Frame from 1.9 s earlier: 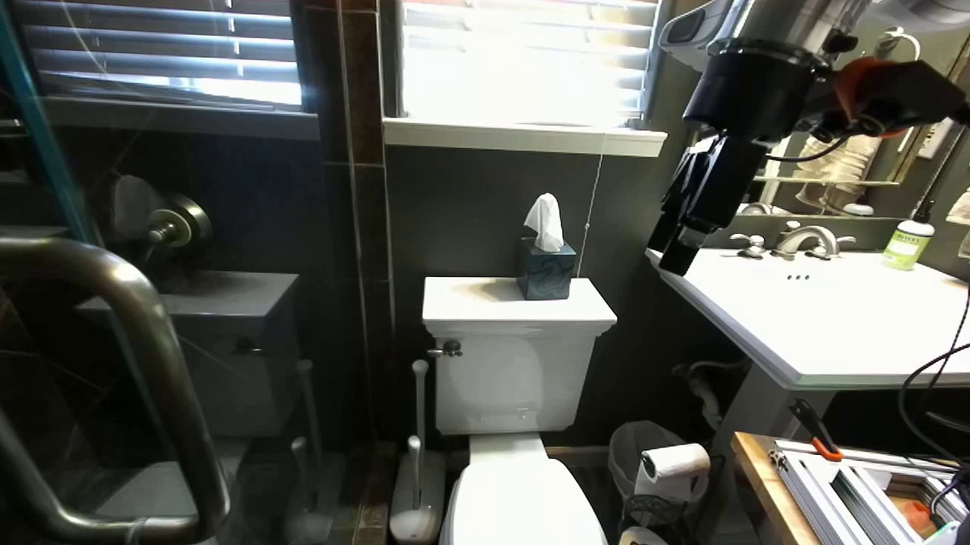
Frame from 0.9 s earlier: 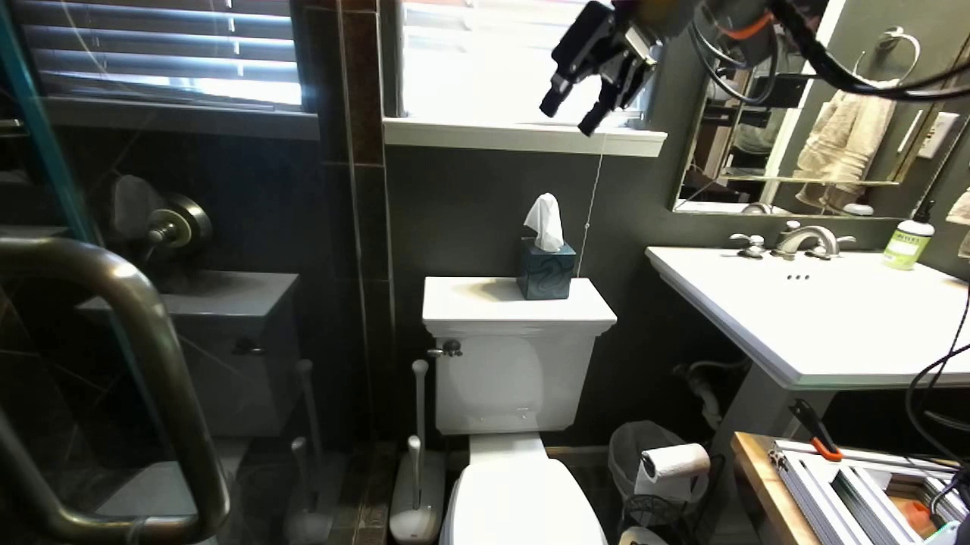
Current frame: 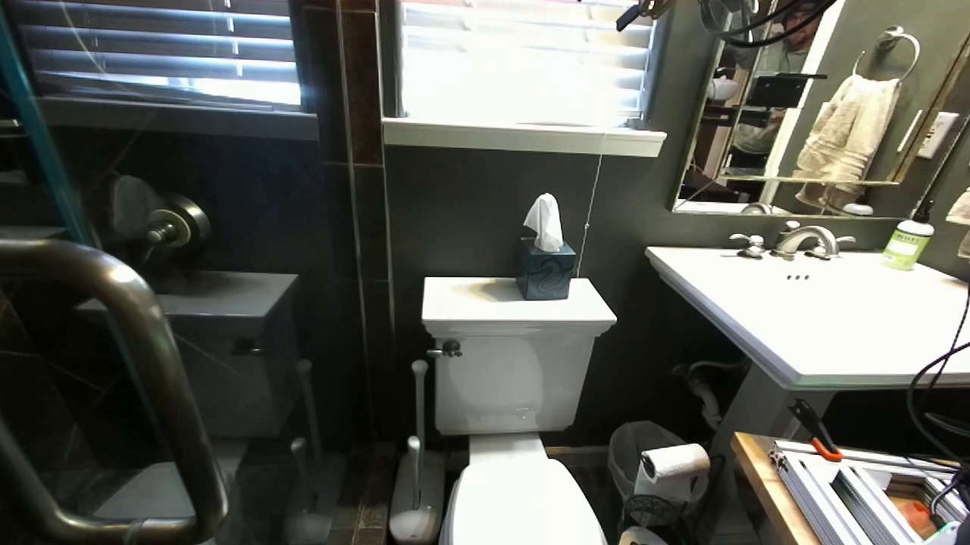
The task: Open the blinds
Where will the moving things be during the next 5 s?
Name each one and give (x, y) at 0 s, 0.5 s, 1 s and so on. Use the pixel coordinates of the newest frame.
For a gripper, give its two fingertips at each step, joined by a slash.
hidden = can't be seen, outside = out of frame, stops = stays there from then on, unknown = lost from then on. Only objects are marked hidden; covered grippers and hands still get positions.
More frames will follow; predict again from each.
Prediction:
white window blinds: (526, 59) (526, 59) (526, 59) (526, 59) (526, 59) (526, 59) (526, 59) (525, 58) (520, 54) (514, 49) (507, 44)
gripper: (615, 26)/outside (616, 7)/outside outside outside outside outside outside outside (603, 20)/(603, 20) (622, 46)/(622, 46) (624, 51)/(623, 52)

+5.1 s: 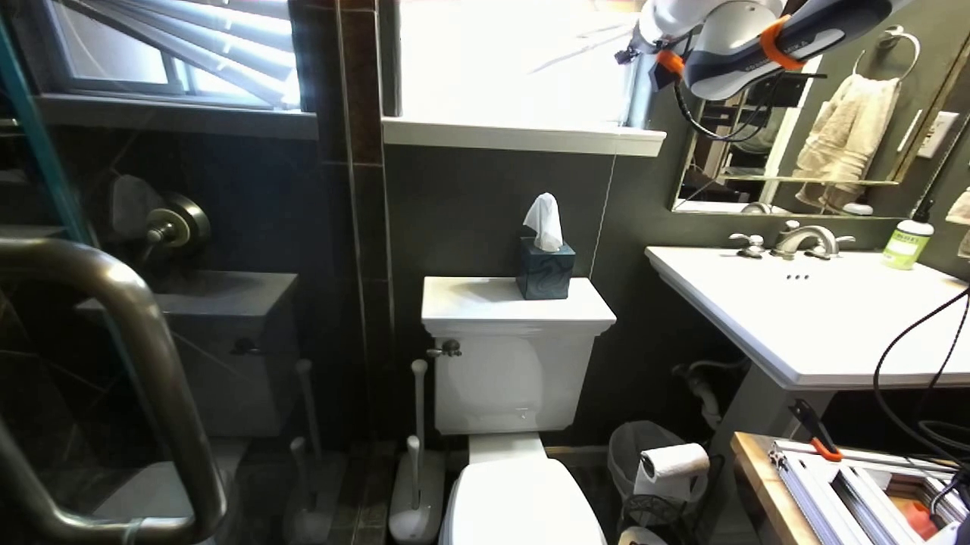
white window blinds: (505, 42) (497, 40) (488, 38) stops
white pull cord: (614, 163) (611, 168) (607, 172) (605, 175) (606, 170) (603, 167) (587, 167) (578, 175) (565, 200) (524, 221) (499, 226)
gripper: (624, 59)/(624, 59) (625, 107)/(625, 107) (618, 118)/(617, 118) (602, 103)/(601, 103) (610, 57)/(610, 57) (612, 43)/(611, 43) (578, 44)/(577, 44) (557, 48)/(556, 48) (530, 48)/(530, 48) stops

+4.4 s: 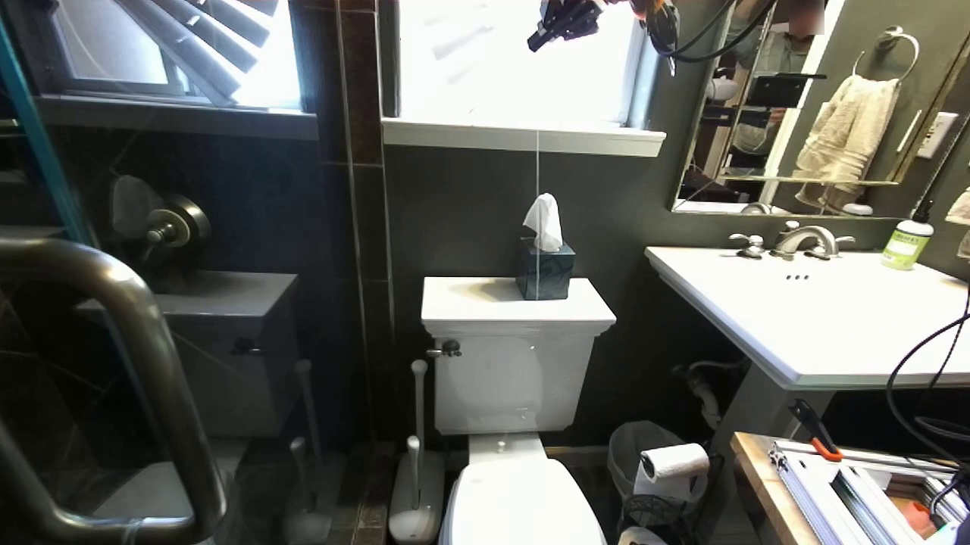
white window blinds: (482, 36) (482, 36) (482, 36) (483, 37) (504, 40) (518, 47) stops
white pull cord: (537, 220) (493, 227) (517, 223) (517, 219) (466, 212) (531, 180) (544, 180) (511, 178) (517, 188) (554, 194) (525, 175)
gripper: (531, 48)/(530, 48) (530, 49)/(530, 48) (511, 48)/(510, 47) (501, 28)/(501, 28) outside outside outside outside outside outside outside

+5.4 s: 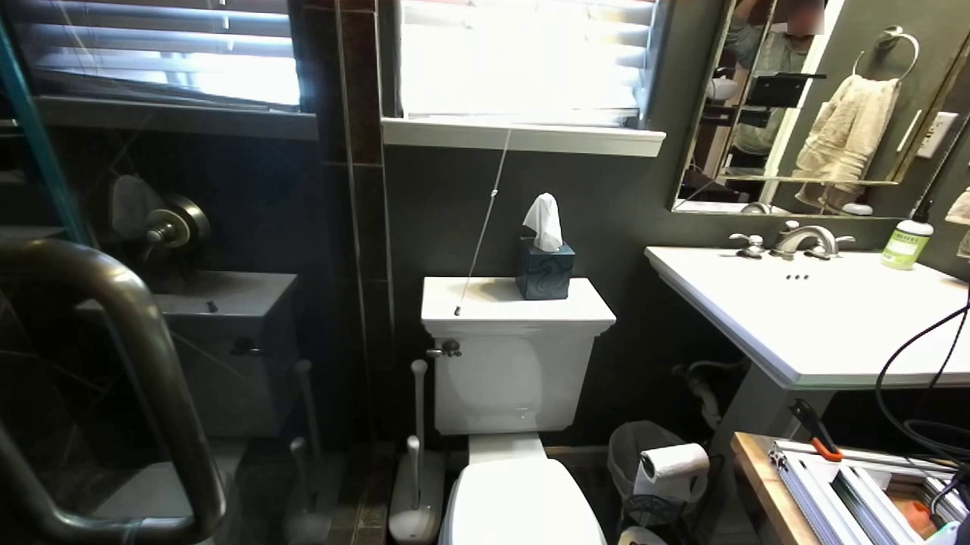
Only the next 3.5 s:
white pull cord: (502, 160) (520, 162) (538, 164) (553, 165) stops
gripper: outside outside outside outside outside outside outside outside/(583, 5)

